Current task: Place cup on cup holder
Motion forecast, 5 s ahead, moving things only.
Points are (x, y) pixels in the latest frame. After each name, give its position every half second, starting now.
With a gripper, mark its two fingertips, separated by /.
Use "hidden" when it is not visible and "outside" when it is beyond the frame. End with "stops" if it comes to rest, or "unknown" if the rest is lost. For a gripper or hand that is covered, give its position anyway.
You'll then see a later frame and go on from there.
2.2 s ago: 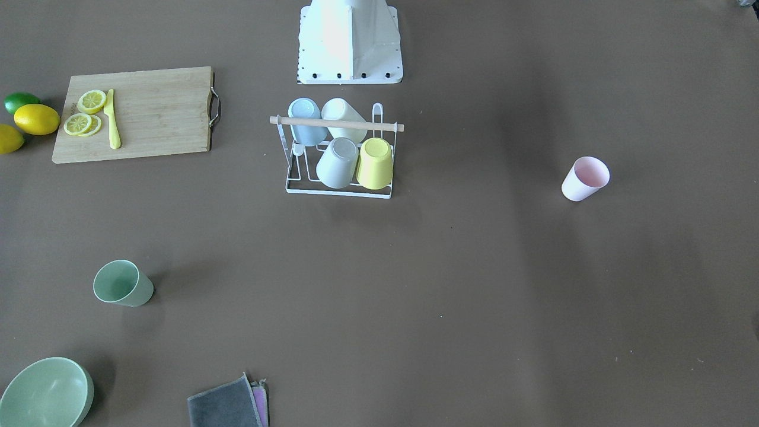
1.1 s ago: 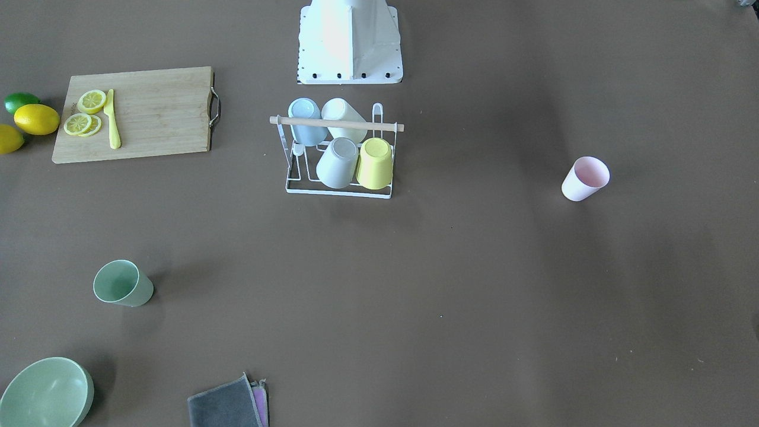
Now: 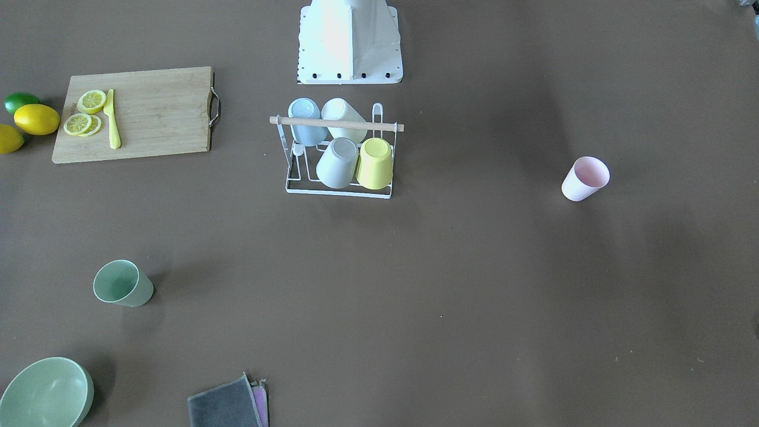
robot's left gripper: outside outside outside outside (726, 202)/(700, 164) (622, 197)/(617, 157) (580, 186)/(582, 147) (577, 187)/(578, 150) (579, 193)/(579, 156) (581, 202)/(581, 166) (586, 204)/(586, 169)
robot's right gripper: outside outside outside outside outside outside (2, 207)/outside (60, 215)/(2, 239) (107, 240)/(54, 265) (144, 254)/(92, 278) (141, 248)/(92, 275)

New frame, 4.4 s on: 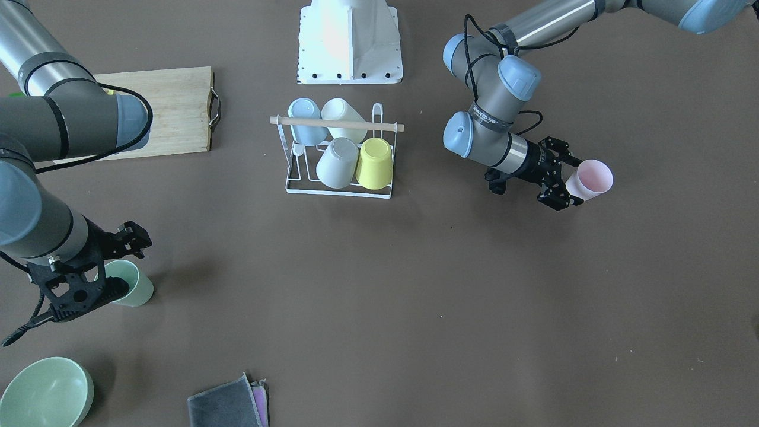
pink cup: (589, 180) (591, 181) (592, 182) (593, 183) (598, 183) (603, 183) (610, 184) (623, 190) (628, 198) (615, 206) (615, 206)
robot's left gripper: (580, 201)/(580, 165) (585, 204)/(585, 169) (591, 204)/(590, 169) (596, 204)/(595, 170) (602, 203)/(601, 170) (609, 202)/(608, 170) (612, 203)/(610, 171) (616, 204)/(614, 173) (627, 205)/(624, 181) (639, 212)/(633, 178) (657, 215)/(643, 180)
robot's right gripper: (140, 254)/(88, 278) (141, 247)/(92, 274) (150, 259)/(101, 288) (151, 260)/(106, 294) (150, 260)/(112, 301) (143, 258)/(115, 305) (147, 253)/(126, 300) (150, 255)/(134, 303) (149, 261)/(138, 309) (144, 262)/(137, 309) (136, 262)/(131, 309)

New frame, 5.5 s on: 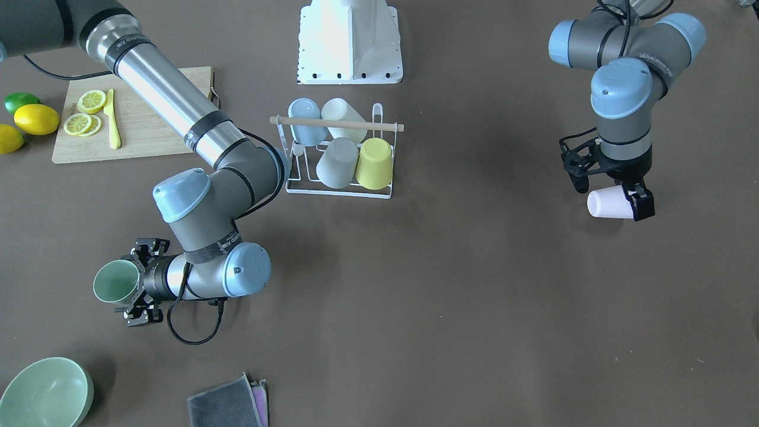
pink cup: (613, 203) (612, 202) (614, 203) (615, 205) (616, 208) (621, 212) (634, 216) (637, 220) (625, 221) (613, 223) (550, 180)
green cup: (122, 283) (122, 283) (122, 283) (122, 283) (123, 281) (123, 278) (123, 276) (116, 273) (100, 268) (85, 263) (121, 247)
robot's left gripper: (639, 218)/(622, 184) (634, 220)/(617, 187) (626, 217)/(611, 184) (626, 220)/(611, 188) (622, 226)/(608, 195) (621, 225)/(610, 201) (639, 235)/(624, 211) (654, 241)/(635, 216) (662, 247)/(638, 223) (624, 243)/(597, 220) (558, 210)/(534, 185)
robot's right gripper: (127, 261)/(123, 308) (123, 260)/(118, 308) (123, 260)/(116, 307) (126, 258)/(118, 305) (132, 255)/(125, 301) (133, 254)/(126, 300) (131, 256)/(125, 298) (130, 258)/(125, 293) (100, 253)/(90, 291) (97, 240)/(78, 278) (140, 227)/(117, 263)

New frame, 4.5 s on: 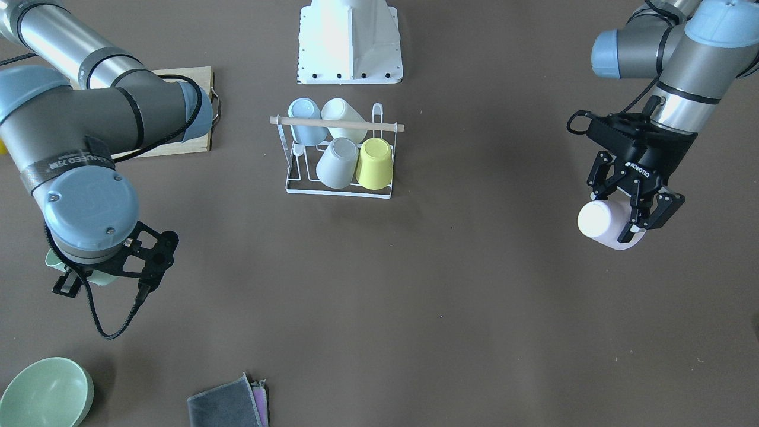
pink cup: (612, 223) (543, 176) (474, 128) (405, 81) (392, 84) (381, 90) (378, 111) (377, 119) stops
green cup: (83, 262) (125, 245) (167, 228) (210, 211) (215, 205) (221, 199) (254, 182) (268, 166) (272, 150) (277, 138) (286, 141)
robot's left gripper: (619, 243)/(592, 219) (550, 204)/(526, 178) (453, 111)/(443, 83) (400, 96)/(395, 68) (378, 108)/(376, 84) (373, 102)/(372, 80) (375, 110)/(374, 80) (382, 108)/(379, 74) (452, 137)/(436, 101) (559, 197)/(525, 170) (686, 190)/(640, 174)
robot's right gripper: (99, 240)/(80, 278) (146, 225)/(123, 261) (203, 206)/(180, 243) (223, 195)/(204, 234) (233, 187)/(215, 227) (237, 182)/(217, 222) (270, 168)/(254, 207) (288, 139)/(275, 175) (284, 120)/(274, 155) (289, 124)/(277, 157) (300, 127)/(287, 160)

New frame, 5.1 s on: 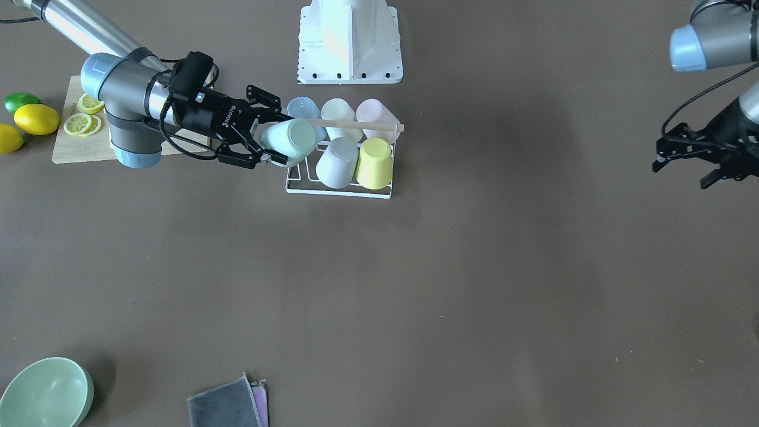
green cup: (288, 141) (293, 141) (298, 140) (301, 143) (298, 154) (297, 161) stops
robot's left gripper: (702, 185)/(657, 169) outside/(742, 152) outside/(746, 141) outside/(757, 123) stops
robot's right gripper: (303, 127)/(290, 158) (309, 125)/(297, 156) (312, 127)/(300, 157) (313, 125)/(302, 156) (310, 126)/(299, 156) (304, 119)/(290, 159) (287, 122)/(273, 163) (210, 129)/(195, 175) (106, 132)/(77, 175) (25, 152)/outside outside

